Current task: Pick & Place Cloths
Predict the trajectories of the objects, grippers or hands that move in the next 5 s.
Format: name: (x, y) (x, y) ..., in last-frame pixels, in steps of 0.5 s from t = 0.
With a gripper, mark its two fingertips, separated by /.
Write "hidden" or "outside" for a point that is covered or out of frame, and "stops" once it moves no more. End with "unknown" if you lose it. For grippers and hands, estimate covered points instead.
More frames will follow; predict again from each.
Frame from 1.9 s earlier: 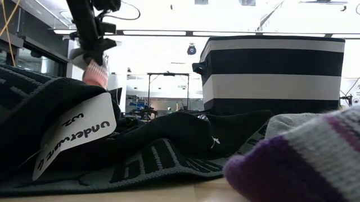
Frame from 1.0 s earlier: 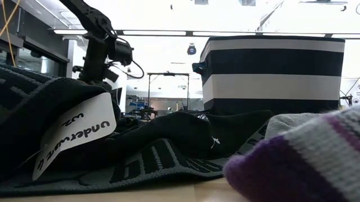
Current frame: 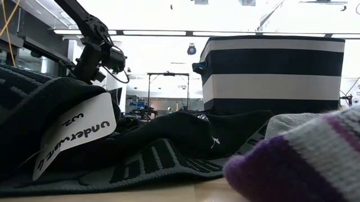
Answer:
robot's left gripper: (72, 96)/(72, 96) (74, 101)/(74, 101) (75, 114)/(75, 114) (92, 119)/(92, 119) (77, 114)/(77, 114) (77, 114)/(80, 115) (79, 102)/(88, 105) (89, 82)/(97, 80) (99, 62)/(101, 54) (77, 53)/(73, 39) (22, 43)/outside
robot's right gripper: outside outside outside outside outside outside outside outside/(207, 0) (185, 7)/(205, 9) (184, 8)/(203, 10) (185, 10)/(204, 11)

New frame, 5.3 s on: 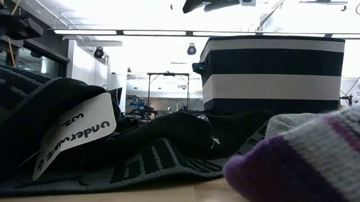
light blue sock: hidden hidden hidden hidden hidden hidden hidden hidden (68, 57) (112, 60) (103, 73)
robot's left gripper: outside outside outside outside outside outside outside outside (73, 27)/(73, 27) (108, 43)/(108, 43) (108, 58)/(108, 58)

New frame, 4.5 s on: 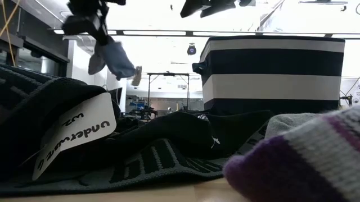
light blue sock: (112, 60) (103, 73) (93, 85) hidden hidden hidden hidden hidden hidden hidden hidden
robot's left gripper: (108, 43)/(108, 43) (108, 58)/(108, 58) (91, 70)/(91, 70) (78, 82)/(78, 82) (82, 88)/(82, 88) (78, 104)/(78, 104) (81, 106)/(81, 106) (75, 99)/(85, 101) (102, 89)/(110, 88) (109, 93)/(109, 93) (107, 103)/(107, 103)

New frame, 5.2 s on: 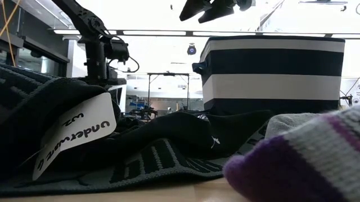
robot's left gripper: (100, 105)/(100, 105) (89, 105)/(89, 105) (91, 101)/(91, 101) (101, 88)/(106, 86) (99, 72)/(97, 64) (100, 47)/(87, 37) (95, 64)/(45, 52) (116, 83)/(59, 76) (130, 101)/(73, 94) (135, 140)/(84, 141) (117, 139)/(114, 139)
robot's right gripper: (182, 19)/(199, 21) (182, 19)/(199, 21) (182, 19)/(199, 21) (182, 19)/(199, 21) (181, 19)/(198, 23) (182, 18)/(197, 22) (187, 25)/(203, 28) (188, 25)/(203, 29) (188, 26)/(204, 30) (189, 29)/(204, 32) (190, 30)/(205, 33)

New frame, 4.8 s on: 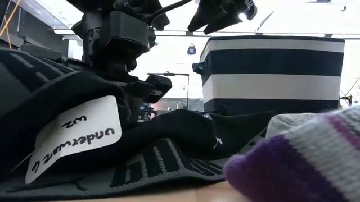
black underwear with white tag: (110, 135) (119, 132) (144, 99) (159, 65) (169, 40) (176, 25) (180, 24) (193, 15) (231, 1) hidden hidden
robot's left gripper: (130, 138)/(99, 140) (115, 124)/(114, 124) (129, 48)/(129, 48) (149, 2)/(149, 2) outside outside outside outside outside outside outside
robot's right gripper: (190, 30)/(205, 33) (190, 31)/(204, 34) (187, 28)/(203, 33) (167, 5)/(182, 17) outside/(169, 11) outside/(164, 2) outside outside outside outside outside

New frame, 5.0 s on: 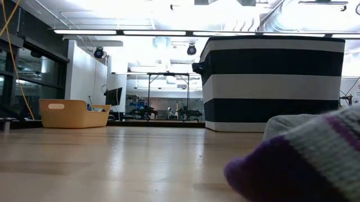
robot's left gripper: outside (137, 2)/outside (135, 6)/outside (135, 6)/outside (135, 6)/outside (135, 6)/outside (135, 6)/outside (139, 10)/outside (160, 32)/(143, 13) (195, 62)/(176, 34) (229, 70)/(214, 33)
robot's right gripper: outside outside outside outside outside outside outside outside outside/(348, 15) (312, 6)/(320, 21) (301, 7)/(309, 22)

